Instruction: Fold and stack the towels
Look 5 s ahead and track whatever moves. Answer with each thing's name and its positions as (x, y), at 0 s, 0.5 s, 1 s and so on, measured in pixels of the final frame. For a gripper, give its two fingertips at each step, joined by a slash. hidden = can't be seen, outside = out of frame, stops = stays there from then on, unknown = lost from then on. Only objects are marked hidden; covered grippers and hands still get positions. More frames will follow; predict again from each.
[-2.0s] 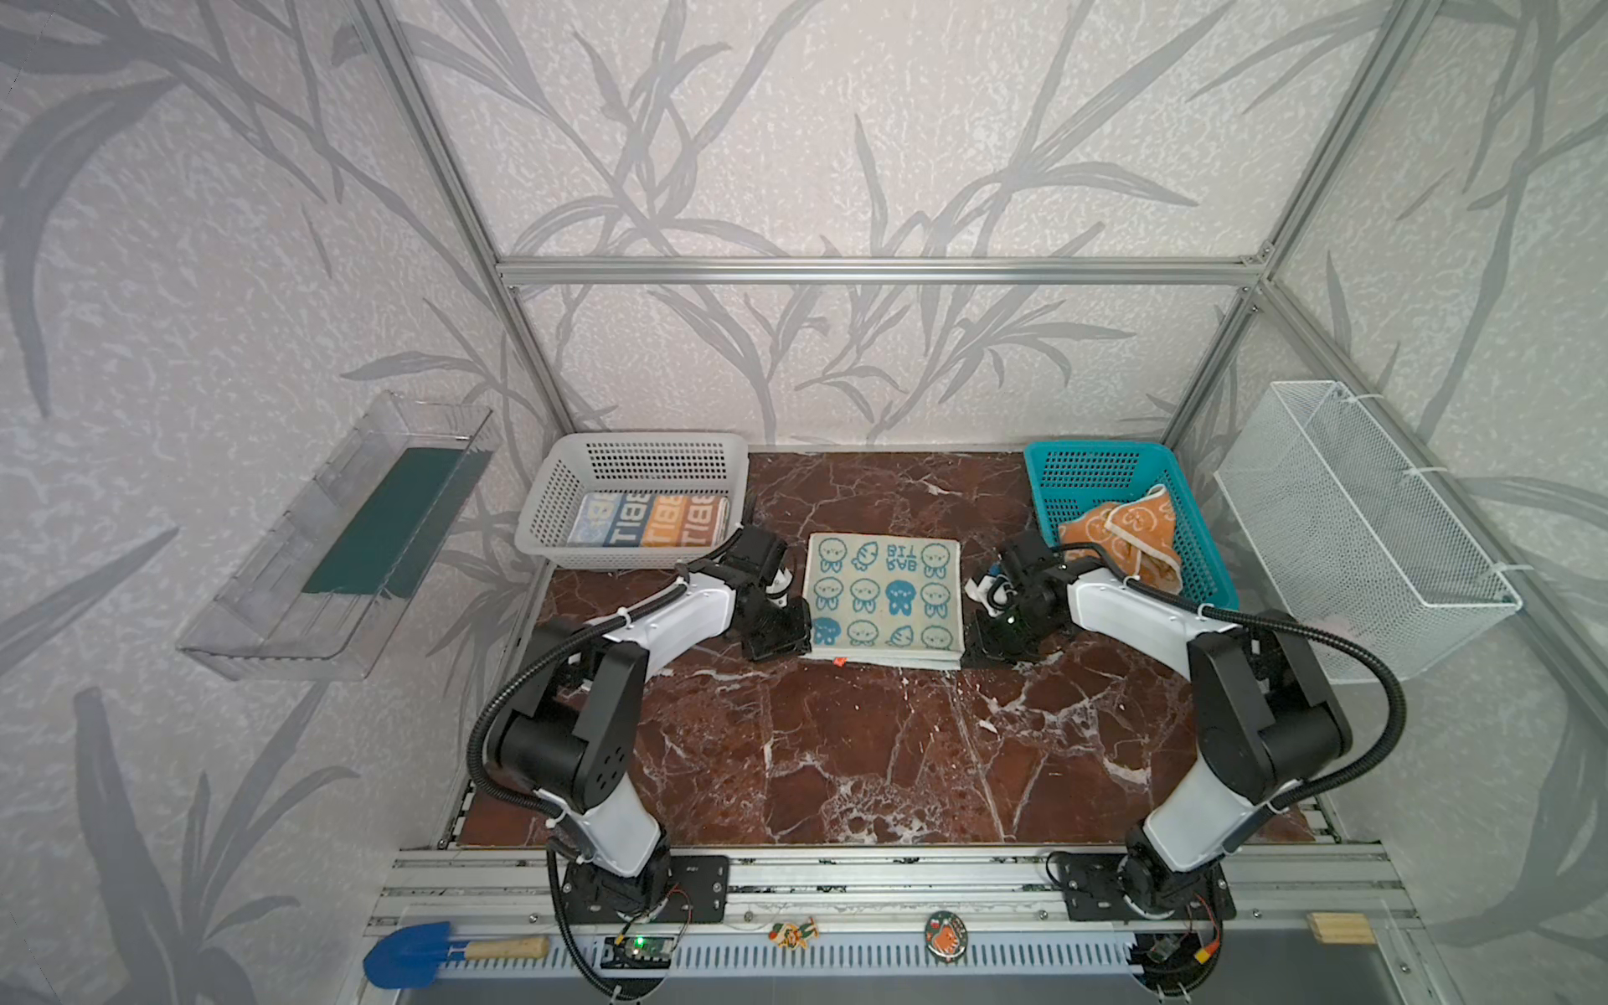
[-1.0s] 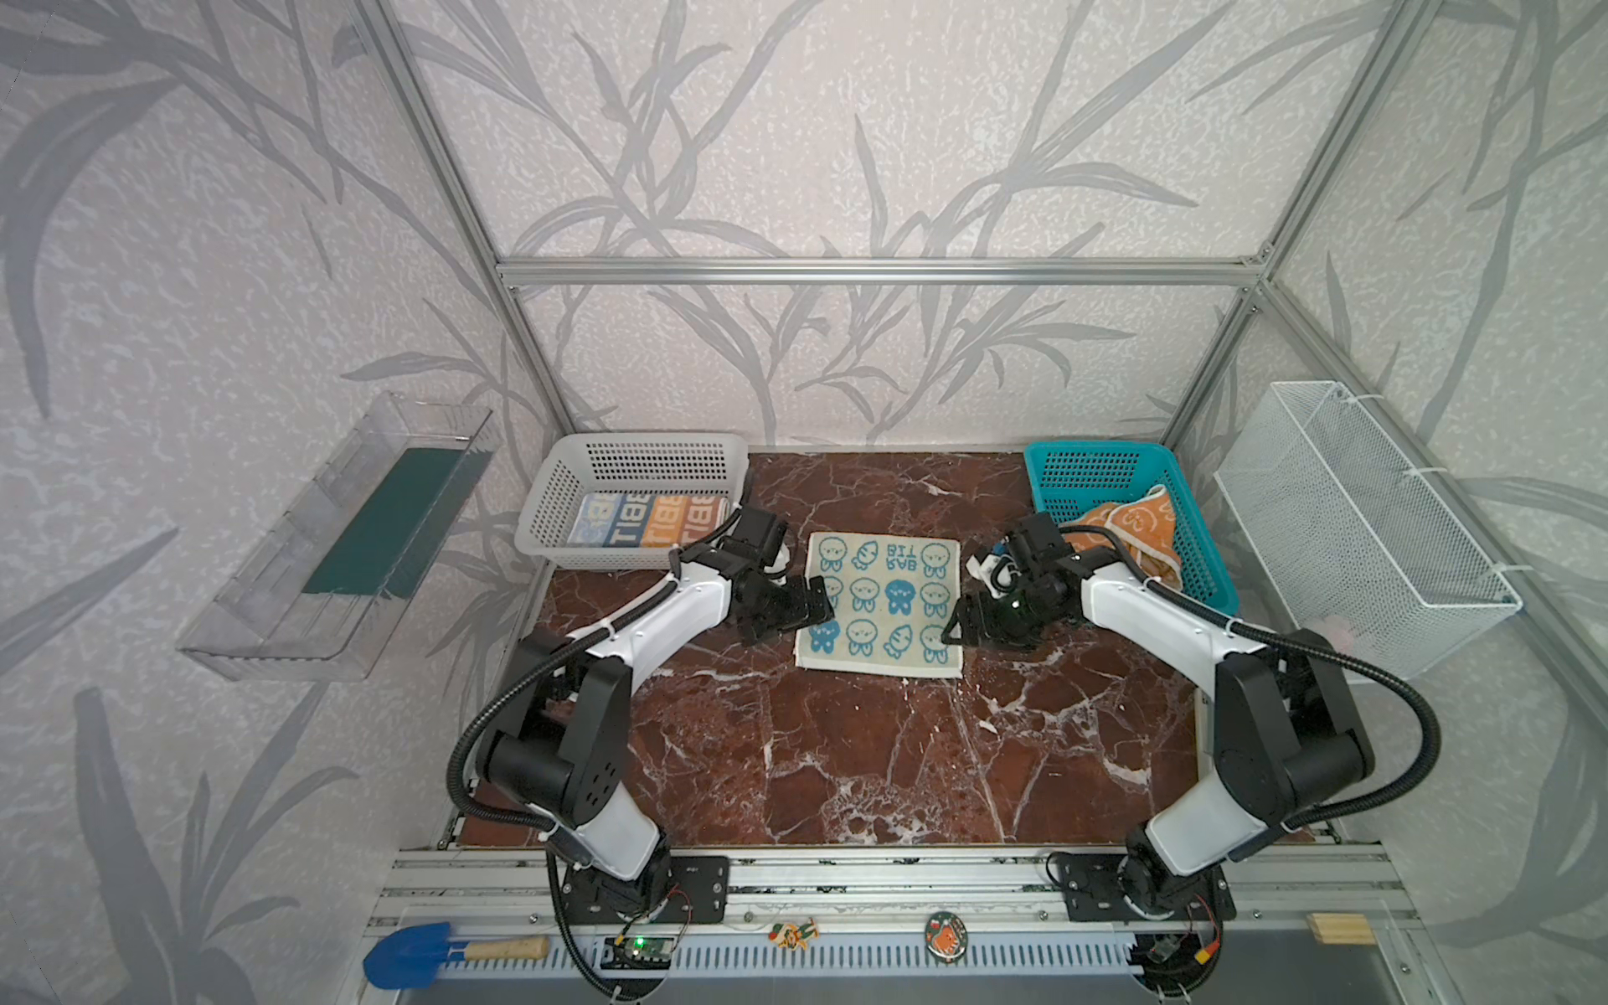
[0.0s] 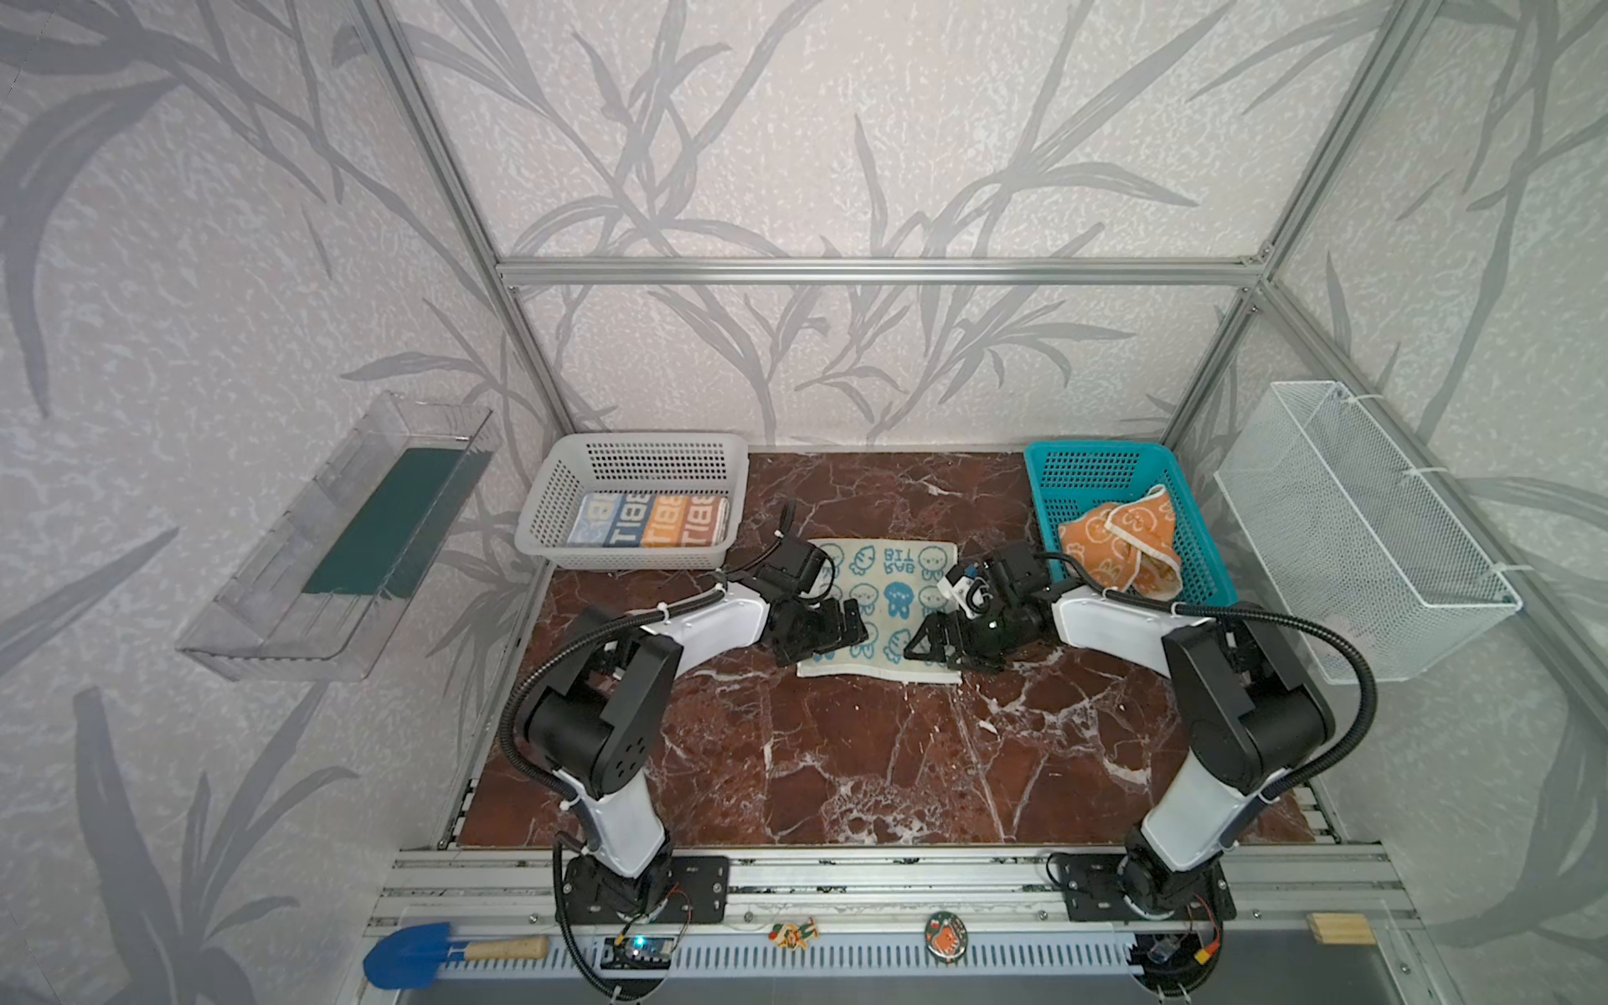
cream towel with blue rabbits: (882, 608) (889, 626) (889, 626) (889, 626) (889, 626) (889, 626) (889, 625) (889, 621) (889, 611) (889, 638) (889, 648)
robot's left gripper: (822, 651)/(872, 636) (806, 610)/(863, 603) (806, 547)/(861, 540) (815, 566)/(868, 561) (808, 558)/(859, 551) (816, 557)/(847, 553) (820, 556)/(832, 554) (824, 552)/(824, 552) (816, 535)/(816, 535) (809, 587)/(809, 587) (807, 620)/(807, 620)
robot's right gripper: (907, 658)/(948, 670) (916, 620)/(962, 626) (928, 550)/(971, 554) (941, 562)/(969, 563) (948, 565)/(957, 565) (949, 566)/(952, 566) (950, 565)/(952, 566) (950, 562)/(952, 562) (957, 548)/(959, 548) (964, 600)/(966, 600) (966, 651)/(968, 651)

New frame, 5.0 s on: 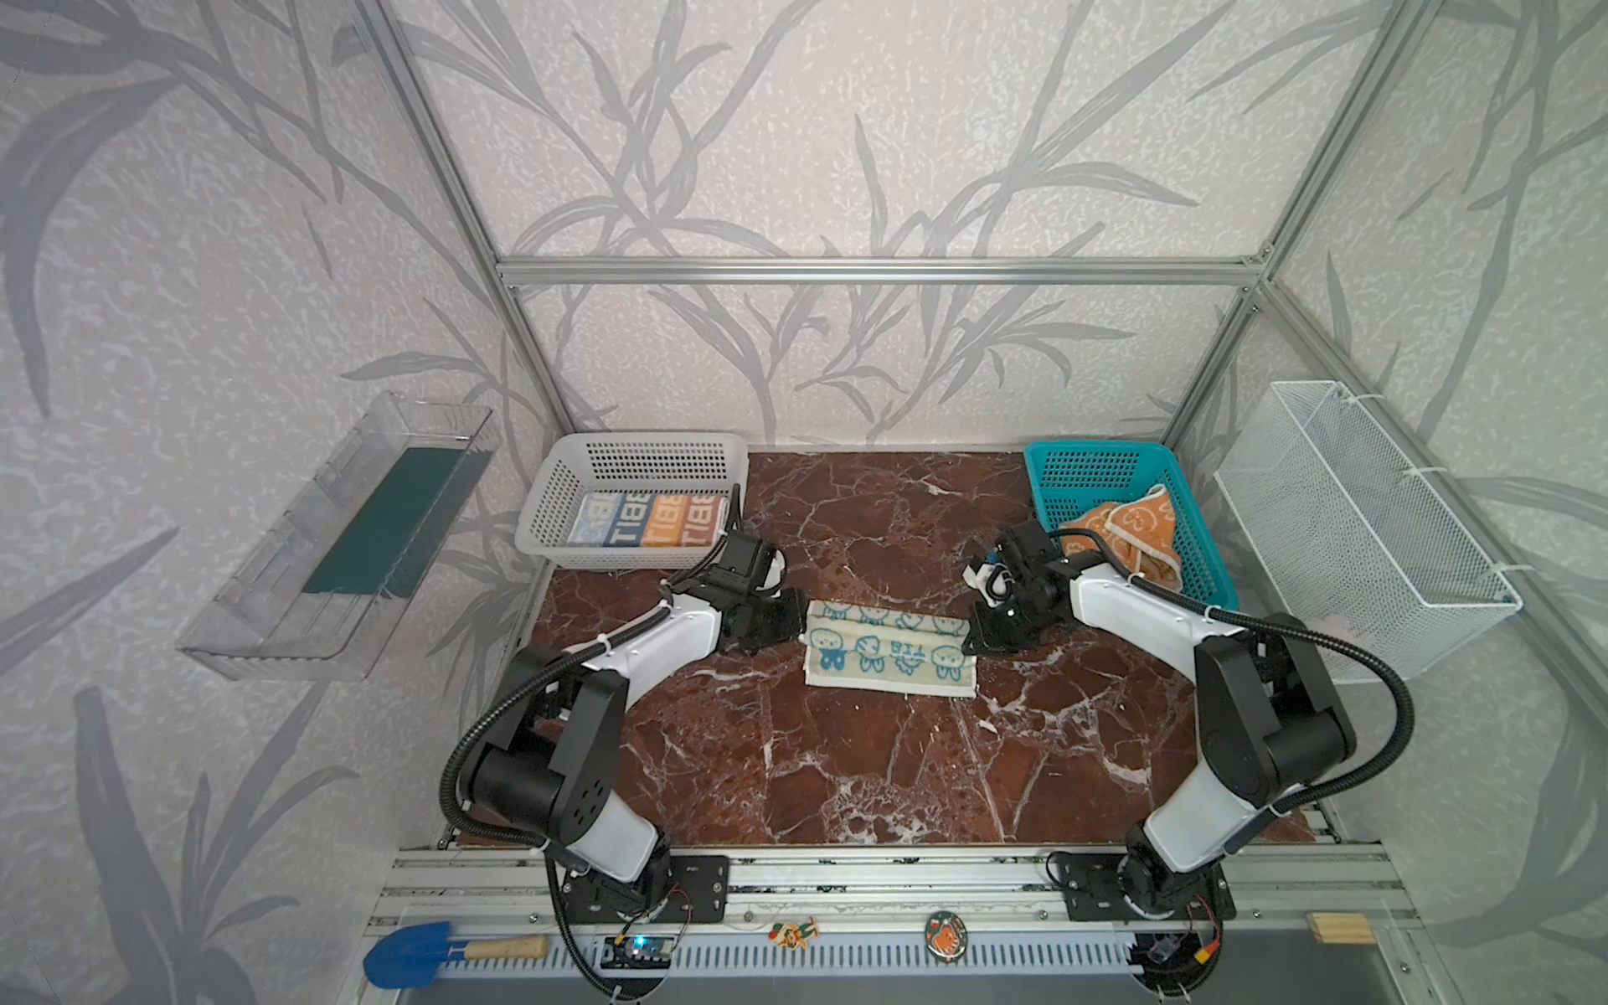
cream towel with blue rabbits: (889, 648) (896, 653) (900, 653) (900, 653) (903, 653) (906, 648) (907, 646) (907, 646) (899, 643) (896, 641) (854, 589)
robot's left gripper: (807, 620)/(807, 620) (815, 644)/(815, 644) (825, 655)/(831, 653) (802, 644)/(853, 634) (838, 674)/(885, 657) (841, 648)/(892, 635) (803, 641)/(856, 630) (822, 639)/(867, 630) (839, 639)/(858, 636) (848, 637)/(850, 637) (819, 567)/(820, 567)
robot's right gripper: (966, 651)/(968, 651) (972, 663)/(974, 663) (974, 669)/(985, 670) (953, 651)/(994, 654) (918, 672)/(967, 679) (927, 645)/(976, 652) (948, 644)/(1001, 647) (941, 657)/(993, 660) (918, 648)/(968, 652) stops

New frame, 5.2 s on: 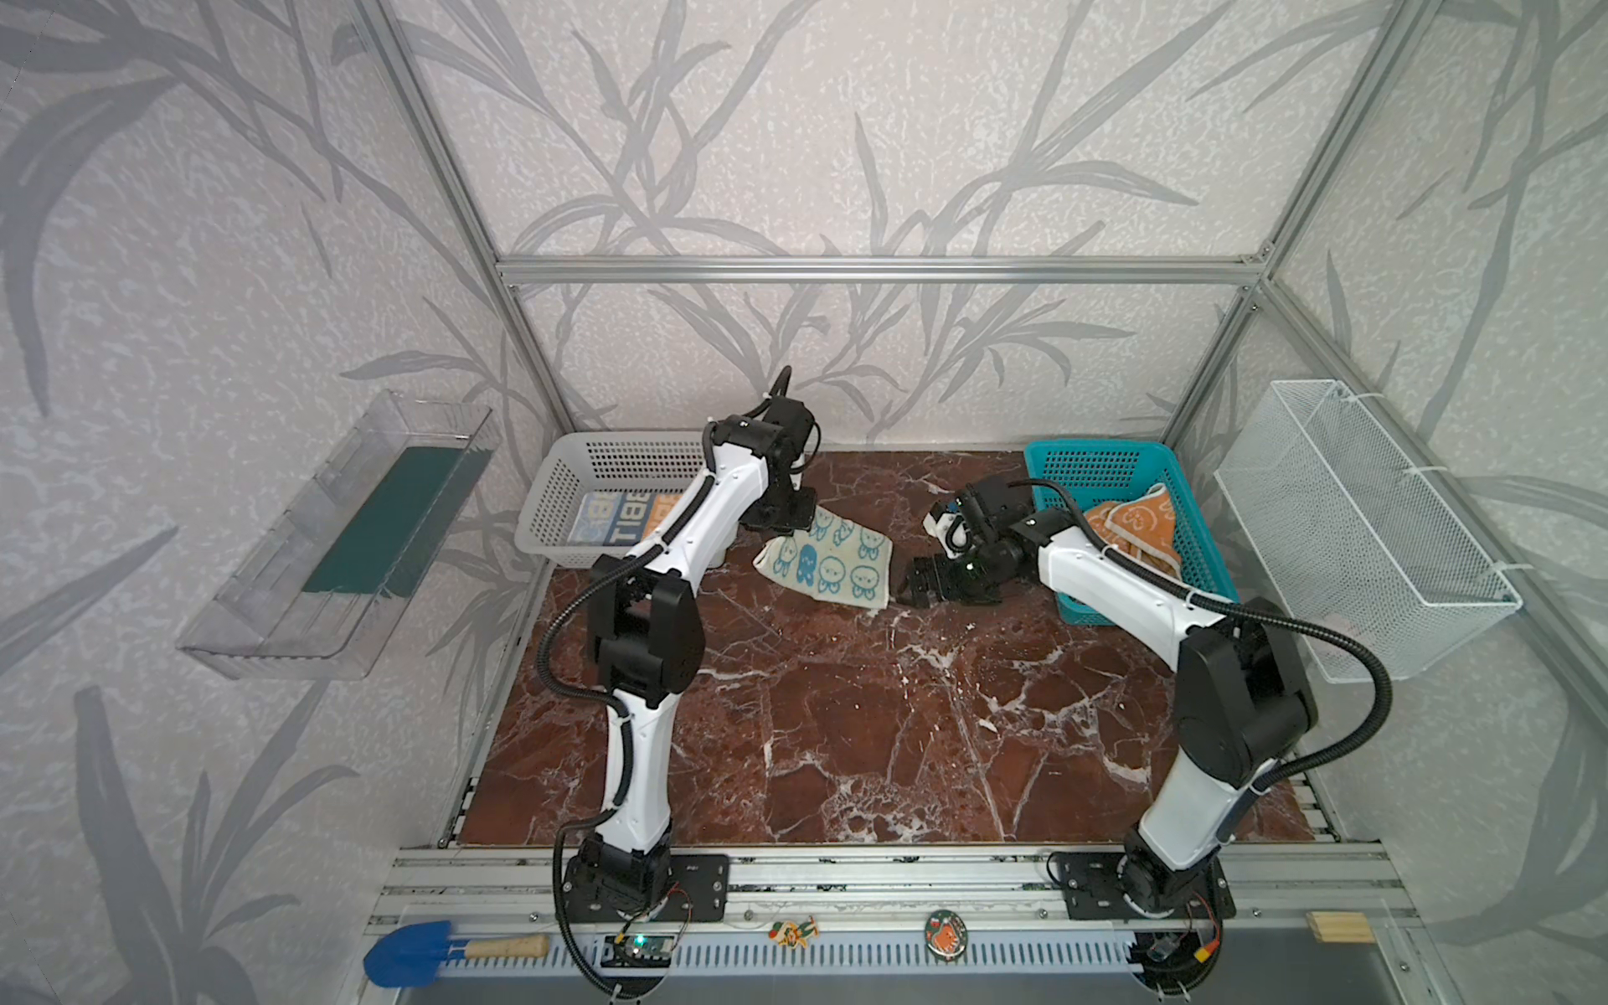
cream towel with blue rabbits: (829, 558) (760, 515) (726, 503) (710, 497) (690, 504) (670, 511) (661, 515) stops
robot's left gripper: (794, 531)/(796, 532) (731, 488)/(733, 489) (692, 474)/(694, 475) (657, 481)/(658, 481) (647, 504)/(648, 505) (638, 501)/(639, 501) (615, 490)/(617, 491) (592, 501)/(619, 505) (578, 454)/(638, 462) (780, 405)/(837, 438) (921, 465)/(966, 511)
robot's right gripper: (896, 601)/(948, 600) (839, 550)/(890, 544) (816, 545)/(866, 538) (789, 533)/(838, 521) (785, 541)/(833, 529) (787, 553)/(835, 541) (784, 551)/(832, 541) (787, 563)/(836, 554) (804, 549)/(855, 536) (995, 508)/(1059, 511) (1083, 533)/(1151, 542)

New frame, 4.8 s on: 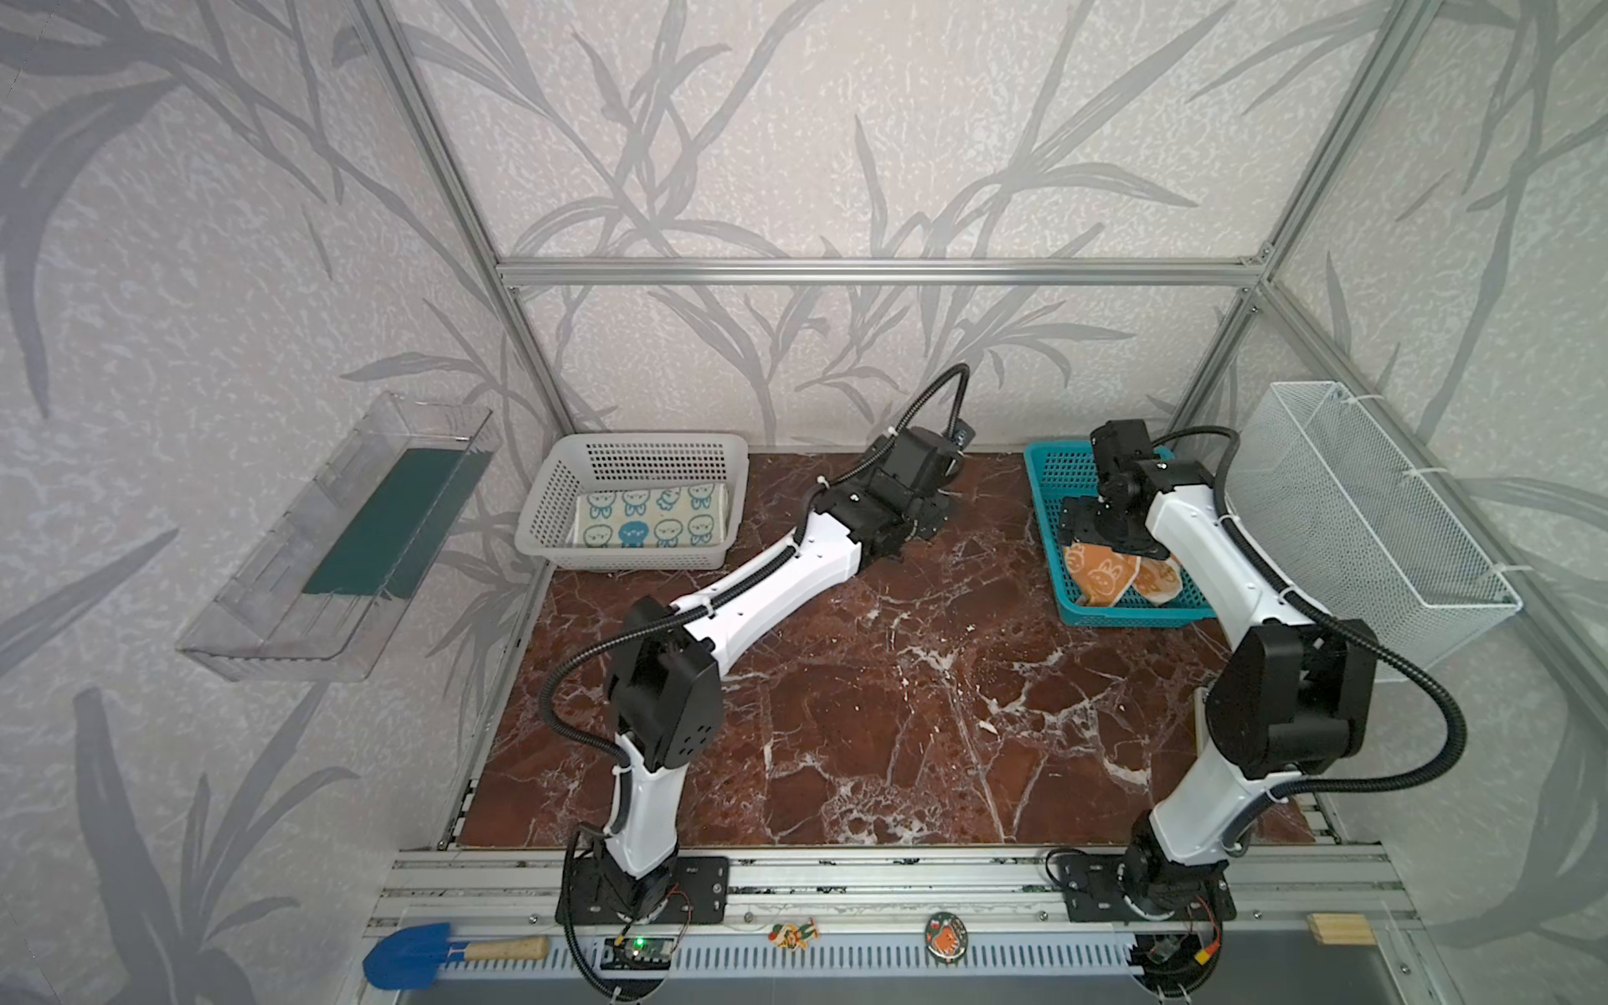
orange towel with white rabbits: (1123, 560) (1123, 563) (1123, 565) (1122, 562) (1099, 539) (990, 500) (896, 539) (917, 590) stops
robot's left gripper: (892, 452)/(941, 494) (939, 473)/(980, 521) (951, 493)/(989, 542) (943, 510)/(981, 558) (933, 480)/(982, 527) (829, 501)/(895, 536) (711, 537)/(788, 547) (733, 572)/(805, 582) (722, 579)/(794, 585) (727, 594)/(796, 600) (734, 596)/(802, 603)
robot's right gripper: (1071, 534)/(1139, 544) (1082, 558)/(1145, 564) (1074, 570)/(1119, 575) (1091, 572)/(1095, 572) (1101, 515)/(1105, 516) (949, 430)/(953, 429) (931, 564)/(938, 563) (934, 572)/(980, 569) (874, 626)/(914, 616) (888, 597)/(915, 587) (918, 602)/(921, 600)

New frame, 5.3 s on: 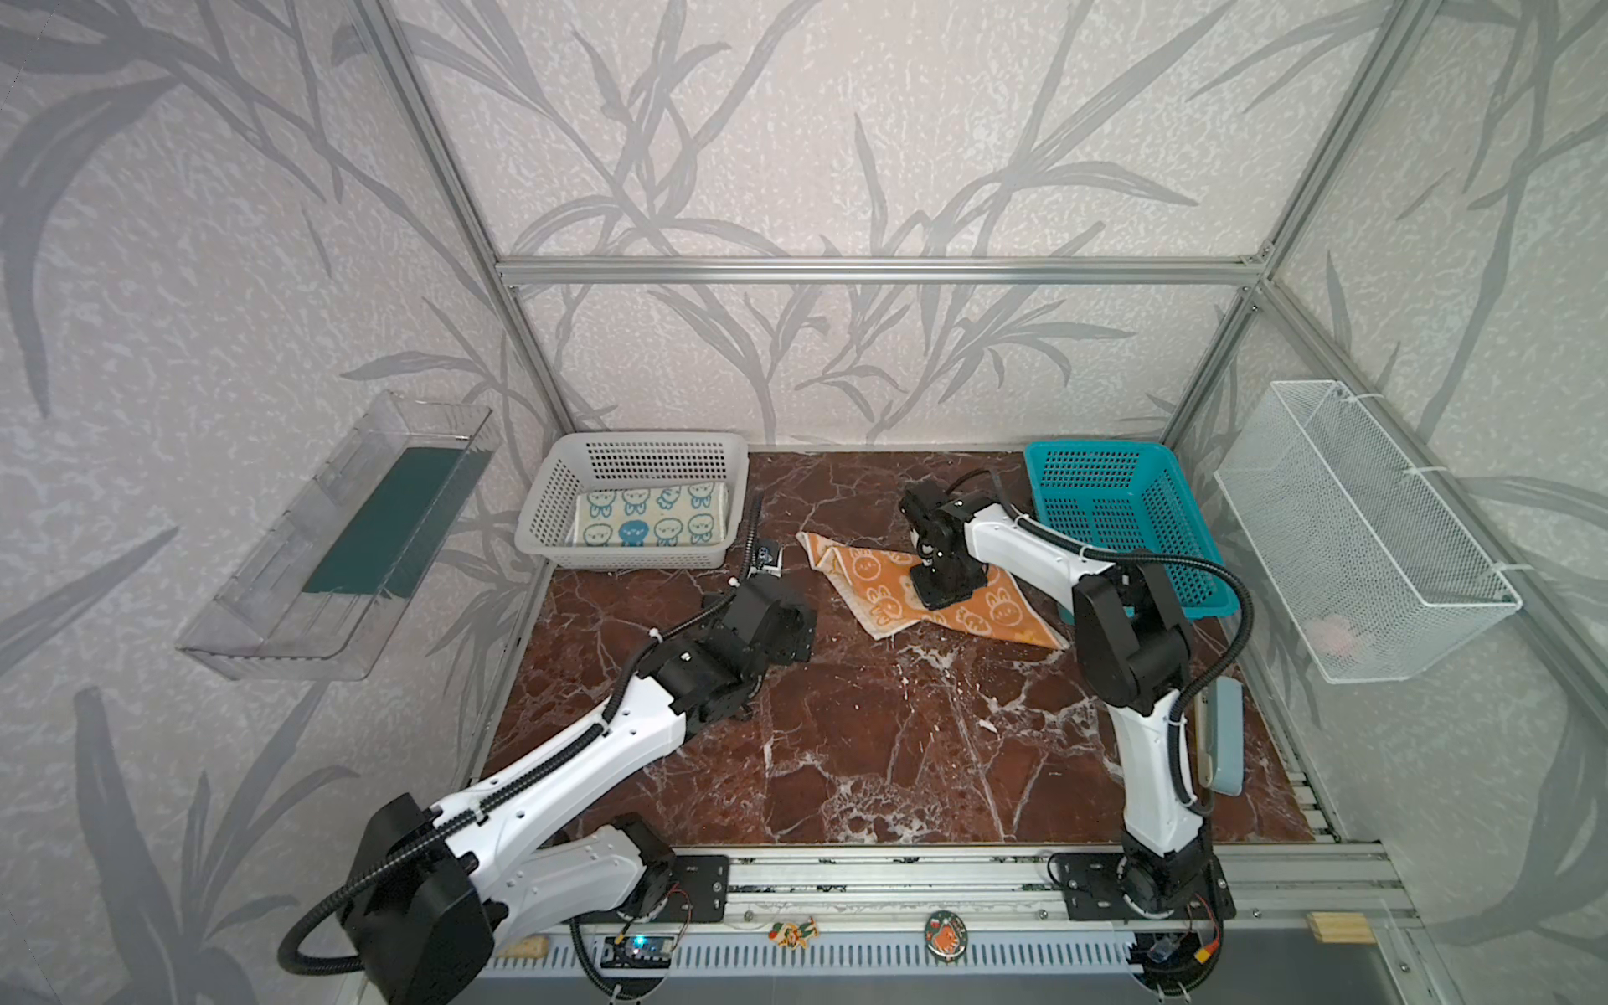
orange towel with white rabbits: (927, 590) (927, 590) (927, 590) (920, 583) (912, 574) (904, 565) (902, 563) (902, 563) (902, 563) (903, 565) (910, 575)
robot's left gripper: (739, 602)/(805, 612) (749, 607)/(814, 619) (749, 605)/(814, 617) (754, 609)/(818, 622) (753, 612)/(817, 625) (750, 612)/(814, 624) (723, 616)/(788, 615) (718, 626)/(783, 623) (718, 628)/(782, 625) (721, 632)/(784, 629) (779, 632)/(836, 628)
robot's right gripper: (936, 605)/(943, 602) (921, 621)/(948, 611) (926, 619)/(933, 616) (930, 553)/(932, 553) (967, 535)/(969, 535) (931, 541)/(971, 536) (869, 626)/(900, 614) (860, 643)/(881, 633) (875, 635)/(886, 629) (884, 635)/(886, 634) (955, 666)/(957, 665)

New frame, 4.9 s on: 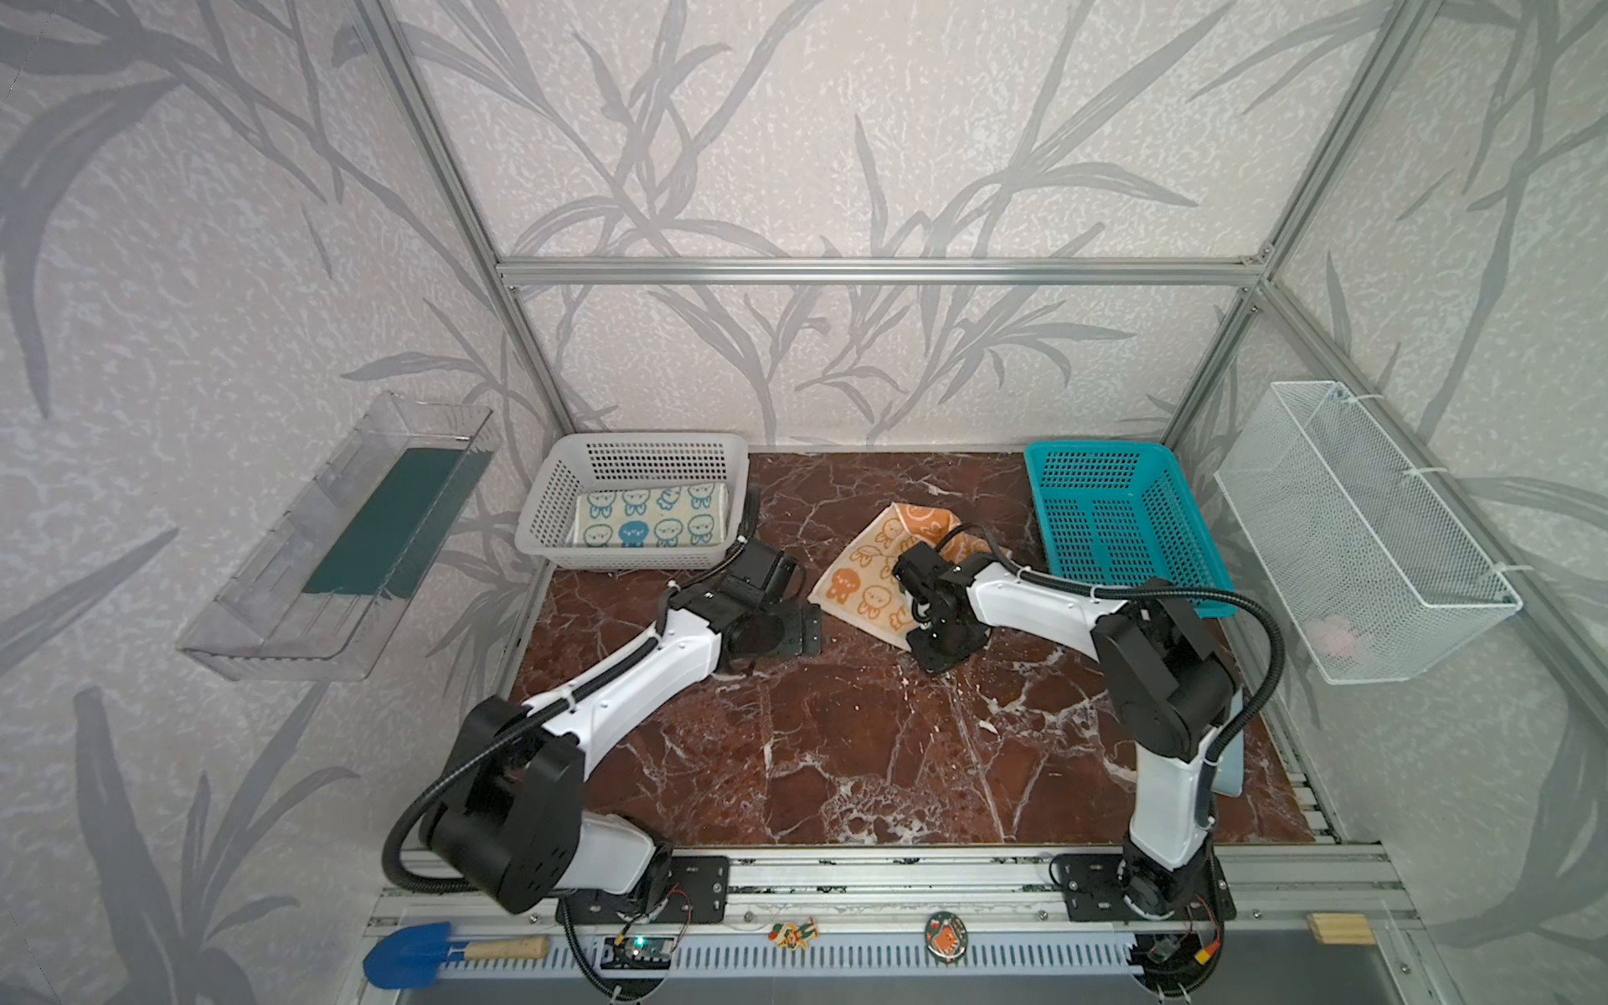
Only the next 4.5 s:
orange towel with white rabbits: (907, 573) (920, 580) (920, 580) (924, 580) (928, 579) (916, 557) (889, 498) (876, 513) (863, 528) (877, 611)
robot's left gripper: (762, 635)/(821, 631) (818, 636)/(867, 639) (826, 631)/(862, 635) (836, 625)/(852, 627) (859, 628)/(860, 629) (861, 575)/(861, 575) (810, 394)/(810, 394) (777, 365)/(778, 365) (725, 448)/(725, 448) (752, 447)/(752, 447)
robot's right gripper: (940, 665)/(942, 664) (972, 667)/(974, 666) (970, 668)/(972, 667) (970, 668)/(972, 667) (970, 668)/(973, 667) (952, 566)/(954, 565) (967, 402)/(969, 401) (979, 400)/(982, 400) (1035, 446)/(1037, 444) (1006, 429)/(1008, 428)

